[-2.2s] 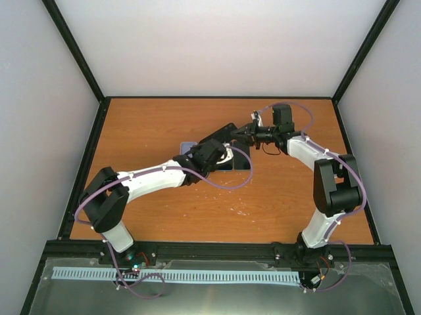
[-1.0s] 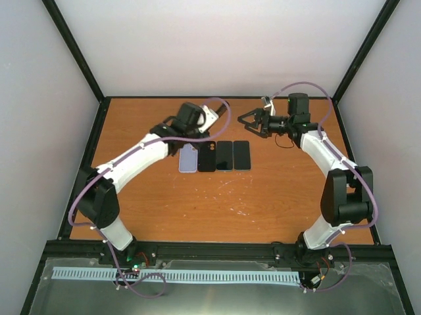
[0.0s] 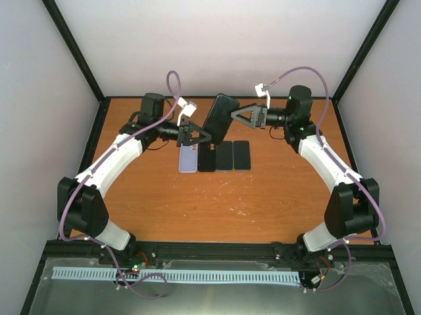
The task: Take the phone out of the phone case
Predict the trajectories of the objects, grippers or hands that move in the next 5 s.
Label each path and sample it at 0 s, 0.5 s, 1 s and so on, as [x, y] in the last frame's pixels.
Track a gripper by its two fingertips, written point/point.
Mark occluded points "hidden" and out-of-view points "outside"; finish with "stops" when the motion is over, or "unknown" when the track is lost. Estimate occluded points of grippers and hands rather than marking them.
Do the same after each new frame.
black smartphone: [220, 119] [222, 125] [222, 126] [222, 127] [220, 129] [217, 132] [213, 135] [210, 135] [196, 125] [190, 120] [189, 119]
black phone case: [220, 119] [222, 125] [222, 126] [222, 127] [220, 129] [217, 132] [213, 135] [210, 135] [196, 125] [190, 120] [189, 120]
robot's left gripper: [211, 137]/[211, 138] [213, 142]/[214, 143] [203, 136]/[204, 140] [201, 137]/[202, 140] [202, 137]/[203, 139] [204, 141]/[204, 144] [207, 144]/[208, 146] [207, 144]/[207, 145] [194, 134]/[193, 135] [186, 128]/[186, 128] [185, 129]/[186, 128]
robot's right gripper: [232, 115]/[233, 112] [228, 116]/[228, 115] [228, 116]/[228, 116] [228, 118]/[228, 117] [229, 117]/[229, 117] [223, 123]/[223, 122] [217, 128]/[217, 127] [214, 127]/[214, 126] [218, 116]/[220, 113] [209, 120]/[219, 111] [187, 137]/[197, 122]

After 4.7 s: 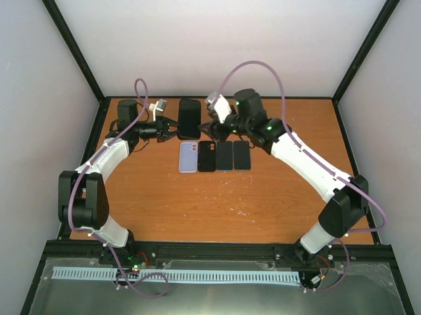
black smartphone: [189, 119] [189, 119] [188, 120] [187, 120] [186, 121] [186, 124] [186, 128] [186, 127] [197, 102] [206, 92] [208, 98]
black phone case: [189, 119] [189, 120] [188, 120] [187, 120] [186, 121] [186, 124] [186, 129] [185, 130] [177, 129] [172, 137] [171, 148]
robot's left gripper: [186, 128]/[186, 128] [185, 129]/[186, 128] [185, 129]/[186, 128] [184, 128]/[185, 127] [184, 128]/[184, 127] [183, 130]/[183, 129] [182, 134]/[182, 132] [181, 136]/[182, 135] [173, 138]/[174, 137] [159, 147]/[161, 146] [162, 164]/[163, 163]
robot's right gripper: [199, 127]/[209, 115] [184, 140]/[192, 124] [183, 137]/[191, 122] [181, 133]/[188, 120] [180, 130]/[183, 121] [182, 129]/[182, 127] [182, 131]/[182, 129] [182, 132]/[183, 131] [196, 105]/[197, 103] [212, 101]/[213, 100] [215, 105]/[216, 104]

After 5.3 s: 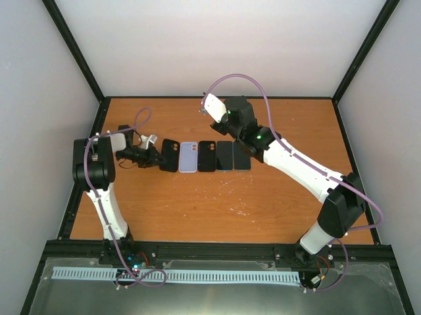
black smartphone: [210, 102] [208, 102] [198, 109] [182, 124] [172, 126] [171, 125] [168, 121] [183, 123] [205, 129] [205, 129] [241, 133]
robot's left gripper: [166, 163]/[167, 162] [159, 161]/[172, 155] [145, 133]/[157, 126] [160, 126]/[161, 116] [168, 126]/[168, 122] [167, 123]/[167, 122] [163, 120]/[163, 119] [181, 120]/[181, 120] [203, 124]/[203, 125] [203, 121]/[204, 124] [187, 113]/[196, 120]
robot's right gripper: [216, 105]/[217, 104] [213, 107]/[215, 105] [199, 115]/[200, 113] [178, 132]/[178, 131] [167, 140]/[167, 138] [169, 149]/[169, 140] [180, 140]/[188, 119] [207, 124]/[216, 112] [209, 131]/[211, 127] [211, 133]/[211, 132] [253, 133]/[254, 133]

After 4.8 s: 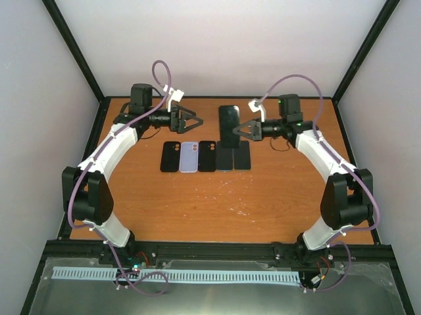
black smartphone: [230, 127] [264, 147] [263, 151] [260, 154] stops
robot's left gripper: [195, 115]/[202, 122] [173, 113]/[186, 118] [172, 118]/[185, 123] [169, 118]/[184, 123] [157, 116]/[173, 120] [137, 116]/[154, 116] [106, 112]/[124, 110] [97, 126]/[116, 123] [99, 132]/[119, 130] [99, 133]/[120, 132] [107, 149]/[128, 146]
robot's right gripper: [234, 131]/[234, 130] [268, 149]/[268, 149] [267, 154]/[268, 154] [263, 155]/[264, 157] [260, 153]/[267, 158] [260, 150]/[272, 156] [268, 128]/[284, 126] [283, 134]/[304, 130] [286, 139]/[308, 134] [286, 138]/[307, 133] [284, 145]/[306, 141]

